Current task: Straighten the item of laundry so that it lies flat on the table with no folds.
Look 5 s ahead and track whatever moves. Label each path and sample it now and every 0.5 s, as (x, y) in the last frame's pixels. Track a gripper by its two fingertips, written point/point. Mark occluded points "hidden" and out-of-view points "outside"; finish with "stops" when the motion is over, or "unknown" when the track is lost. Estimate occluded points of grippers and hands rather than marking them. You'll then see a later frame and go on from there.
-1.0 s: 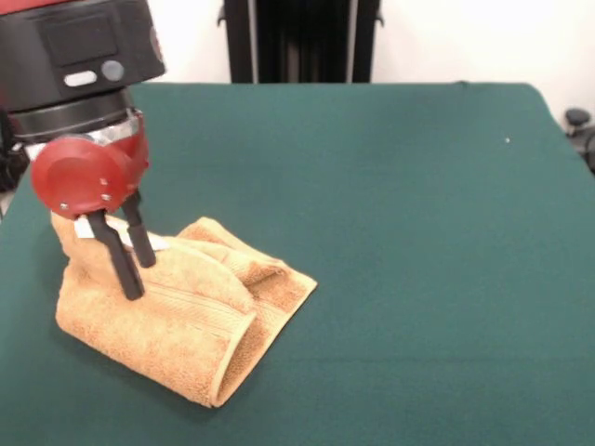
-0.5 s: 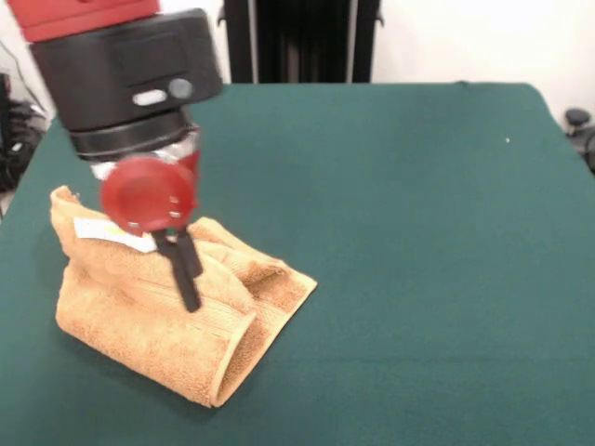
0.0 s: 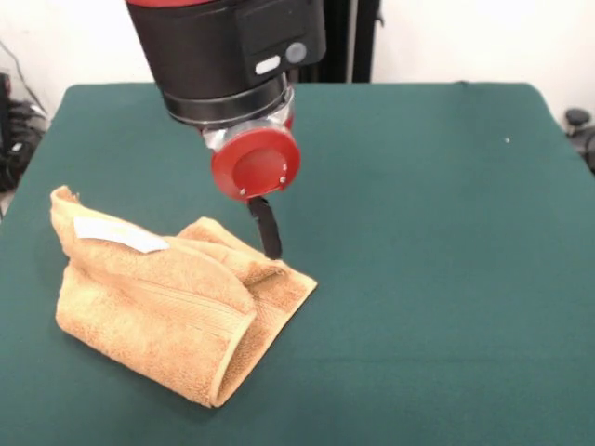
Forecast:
gripper: (267, 249)/(255, 218) (221, 259)/(212, 226) (208, 288)/(201, 253) (232, 293)/(225, 259) (243, 285)/(236, 251) (256, 298)/(250, 264) (259, 306)/(254, 274) (264, 301)/(258, 269) (256, 287)/(250, 256) (251, 285)/(246, 254) (252, 280)/(248, 261)

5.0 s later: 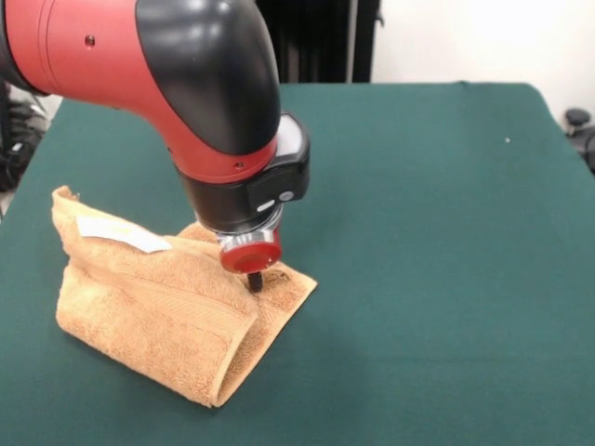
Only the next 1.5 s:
orange towel: (170, 303) (173, 303) (173, 302) (167, 288)
gripper: (252, 286)/(246, 254) (252, 273)/(252, 273) (251, 277)/(251, 277) (233, 236)/(233, 236)

